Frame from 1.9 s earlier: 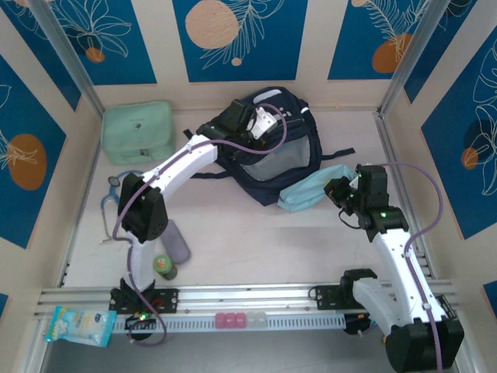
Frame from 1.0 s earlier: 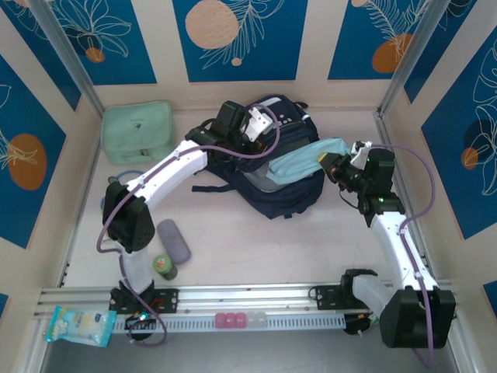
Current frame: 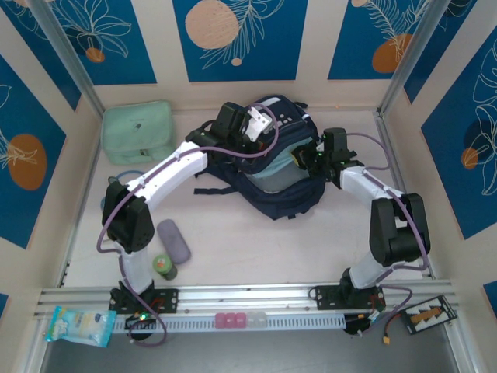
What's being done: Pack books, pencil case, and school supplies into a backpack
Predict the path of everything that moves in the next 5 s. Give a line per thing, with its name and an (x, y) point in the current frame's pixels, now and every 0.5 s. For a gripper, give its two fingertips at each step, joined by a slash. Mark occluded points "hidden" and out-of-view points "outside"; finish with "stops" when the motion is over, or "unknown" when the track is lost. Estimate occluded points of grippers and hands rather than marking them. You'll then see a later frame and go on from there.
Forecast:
navy blue backpack: (271, 158) (271, 158) (271, 158) (262, 157) (260, 157) (257, 157) (263, 161) (268, 162) (269, 162) (263, 159) (256, 154)
light blue fabric pencil case: (283, 158) (279, 155) (272, 153) hidden hidden hidden (273, 150) hidden hidden hidden hidden
left gripper: (262, 148)/(259, 151) (262, 148)/(259, 151) (262, 145)/(259, 148) (260, 140)/(257, 142) (260, 138)/(257, 141) (259, 137)/(256, 139) (266, 140)/(259, 146) (287, 155)/(271, 147) (255, 155)/(243, 156) (241, 156)/(232, 160) (234, 158)/(228, 162)
right gripper: (294, 149)/(292, 157) (291, 148)/(290, 156) (282, 148)/(280, 156) (273, 146)/(272, 155) (272, 149)/(272, 159) (272, 152)/(272, 164) (290, 154)/(294, 174) (317, 160)/(321, 180) (306, 163)/(315, 181) (295, 158)/(303, 173) (287, 150)/(292, 163)

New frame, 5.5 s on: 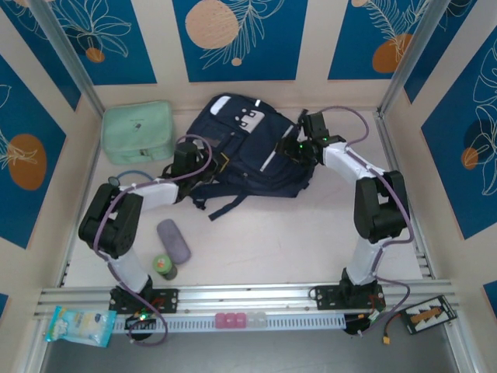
left gripper: (228, 160)/(224, 164) (227, 160)/(224, 163) (227, 159)/(223, 163) (226, 158)/(223, 162) (227, 158)/(224, 162) (228, 157)/(224, 161) (230, 155)/(226, 158) (233, 151)/(230, 154) (228, 145)/(225, 148) (217, 157)/(206, 166) (221, 171)/(212, 183)
right gripper: (278, 143)/(281, 152) (261, 150)/(265, 162) (244, 158)/(248, 172) (233, 165)/(237, 181) (244, 169)/(248, 183) (255, 173)/(259, 186) (266, 175)/(269, 186) (276, 177)/(278, 186) (271, 184)/(272, 194) (242, 184)/(246, 192) (236, 185)/(243, 192)

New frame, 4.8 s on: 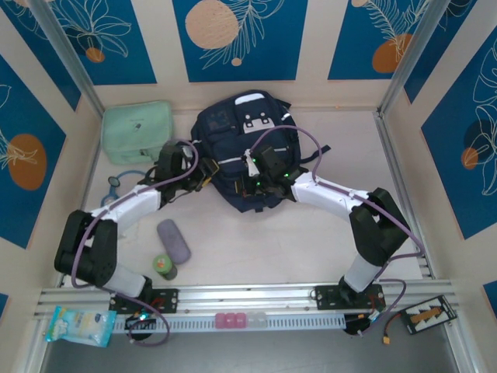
navy blue backpack: (247, 149) (247, 149) (247, 149) (248, 149) (249, 152) (250, 155) (252, 158) (251, 158) (250, 159) (249, 159) (246, 158)
left gripper: (219, 168)/(210, 180) (225, 176)/(217, 188) (225, 177)/(221, 186) (226, 177)/(223, 181) (222, 177)/(217, 182) (218, 177)/(212, 183) (214, 176)/(207, 183) (215, 176)/(209, 182) (216, 176)/(212, 180) stops
right gripper: (236, 185)/(243, 192) (235, 185)/(243, 192) (235, 185)/(243, 192) (262, 181)/(266, 189) (251, 185)/(256, 192) (240, 189)/(246, 195) (229, 194)/(237, 198) (243, 189)/(249, 194) (257, 184)/(261, 190) (270, 177)/(273, 183) (279, 162)/(282, 168)

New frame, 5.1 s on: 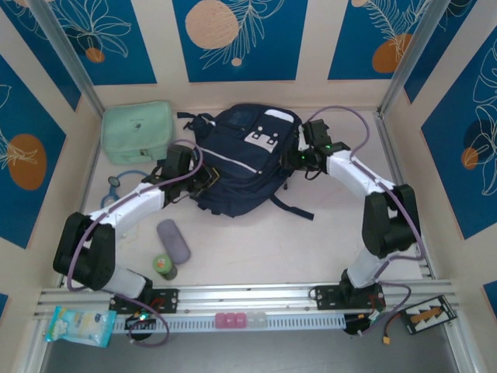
navy blue backpack: (245, 158) (247, 157) (248, 156) (248, 156) (248, 156) (248, 156) (253, 158) (258, 161) (262, 163) stops
left gripper: (218, 175)/(215, 179) (220, 175)/(217, 179) (221, 175)/(218, 179) (222, 176)/(219, 180) (222, 176)/(219, 180) (222, 176)/(219, 180) (223, 176)/(220, 180) (224, 177)/(221, 181) (225, 178)/(220, 184) (237, 184)/(225, 191) (248, 195)/(236, 199)
right gripper: (281, 159)/(284, 165) (252, 162)/(259, 166) (246, 177)/(254, 180) (247, 179)/(255, 181) (251, 178)/(257, 182) (254, 181)/(258, 186) (249, 187)/(254, 191) (241, 193)/(249, 197) (240, 194)/(250, 197) (258, 173)/(267, 182) (262, 169)/(272, 181)

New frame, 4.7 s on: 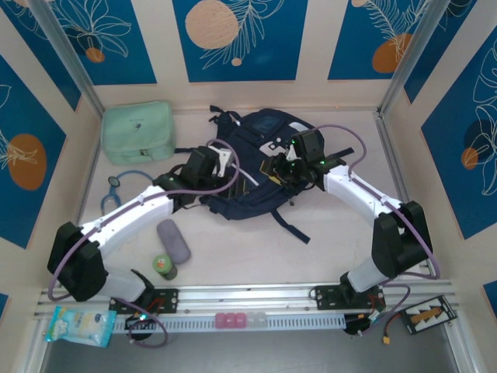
navy blue backpack: (262, 163) (262, 163) (262, 164) (262, 164) (268, 165) (274, 166) (279, 168) (280, 167) (281, 167) (284, 166) (287, 165)
left gripper: (245, 186)/(231, 192) (251, 200)/(239, 204) (247, 201)/(238, 205) (242, 202)/(238, 205) (258, 202)/(252, 205) (278, 201)/(269, 205) (293, 199)/(283, 203) (284, 200)/(274, 203) (272, 200)/(262, 204) (264, 193)/(255, 195) (255, 185)/(248, 187)
right gripper: (262, 166)/(270, 178) (262, 172)/(273, 183) (266, 174)/(270, 184) (269, 176)/(268, 184) (282, 175)/(284, 185) (298, 173)/(305, 185) (309, 180)/(318, 193) (311, 180)/(317, 191) (313, 177)/(317, 185) (314, 174)/(319, 184) (315, 171)/(321, 183)

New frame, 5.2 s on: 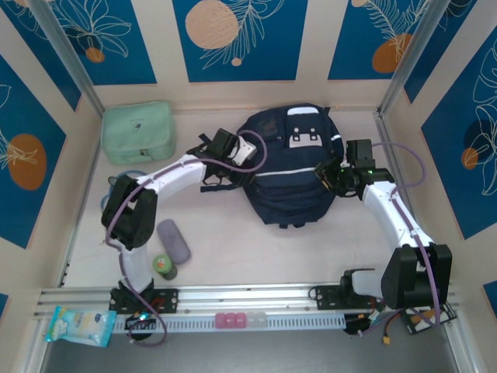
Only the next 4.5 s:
purple glasses case: (173, 242) (173, 242) (173, 242) (173, 242) (176, 239) (195, 209) (218, 182) (237, 171) (261, 159) (283, 148)
left gripper: (252, 181)/(245, 183) (228, 181)/(220, 184) (195, 202)/(184, 207) (185, 220)/(155, 238) (185, 221)/(157, 238) (200, 192)/(178, 211) (221, 166)/(204, 184) (232, 159)/(218, 173) (238, 154)/(226, 162) (244, 149)/(233, 152)
right gripper: (315, 170)/(322, 183) (311, 159)/(322, 169) (293, 153)/(306, 159) (286, 154)/(298, 159) (283, 153)/(295, 159) (262, 157)/(277, 166) (238, 164)/(252, 175) (239, 164)/(250, 174) (260, 158)/(267, 167) (279, 152)/(283, 159)

